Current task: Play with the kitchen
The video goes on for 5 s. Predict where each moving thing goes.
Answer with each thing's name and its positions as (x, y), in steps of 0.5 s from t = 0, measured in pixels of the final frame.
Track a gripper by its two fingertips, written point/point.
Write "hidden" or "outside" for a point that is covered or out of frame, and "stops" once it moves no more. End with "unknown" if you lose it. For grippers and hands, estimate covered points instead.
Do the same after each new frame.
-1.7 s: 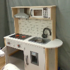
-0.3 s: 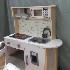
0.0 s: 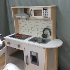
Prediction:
gripper: (2, 36)/(5, 40) (5, 33)/(7, 38) (8, 31)/(10, 37) (11, 29)/(12, 35) (12, 27)/(13, 33) (15, 26)/(14, 32) (19, 26)/(17, 32) (22, 27)/(19, 33) (25, 28)/(21, 33) (29, 30)/(24, 34) (34, 33)/(28, 36)

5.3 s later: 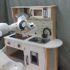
small steel pot: (39, 41) (39, 41) (39, 41) (39, 41) (39, 41) (39, 38) (36, 35) (30, 32) (27, 30) (25, 30) (23, 30)
gripper: (36, 35)/(30, 38) (37, 39)/(31, 41) (39, 41)/(33, 43) (38, 41)/(32, 43) (35, 42)/(35, 42) (35, 40)/(35, 40) (32, 35)/(32, 35) (27, 33)/(27, 33) (23, 32)/(23, 32) (21, 32)/(21, 32) (20, 31)/(20, 31)

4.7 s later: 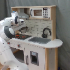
small steel pot: (24, 30) (22, 30) (20, 30) (21, 31) (22, 32) (24, 35) stops
gripper: (21, 31)/(21, 31) (19, 31)/(19, 31) (16, 31)/(16, 31) (16, 33)/(16, 33) (18, 33)/(18, 33) (20, 35)/(20, 35) (23, 35)/(17, 36) (21, 30)/(16, 32) (20, 28)/(15, 31) (18, 27)/(13, 30) (16, 26)/(12, 30)

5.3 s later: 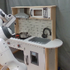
gripper: (16, 25)/(11, 29) (14, 24)/(10, 29) (12, 23)/(8, 28) (8, 22)/(6, 28) (6, 23)/(4, 29) (4, 24)/(3, 30) (2, 25)/(3, 31) outside/(1, 30) outside outside outside

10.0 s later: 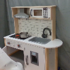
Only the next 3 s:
white oven door with window: (2, 60) (3, 60) (4, 60) (5, 60) (8, 60) (12, 60) (15, 59)
gripper: outside outside outside (2, 53)/(0, 59) (8, 52)/(7, 59) (13, 52)/(12, 58) (17, 51)/(16, 57)

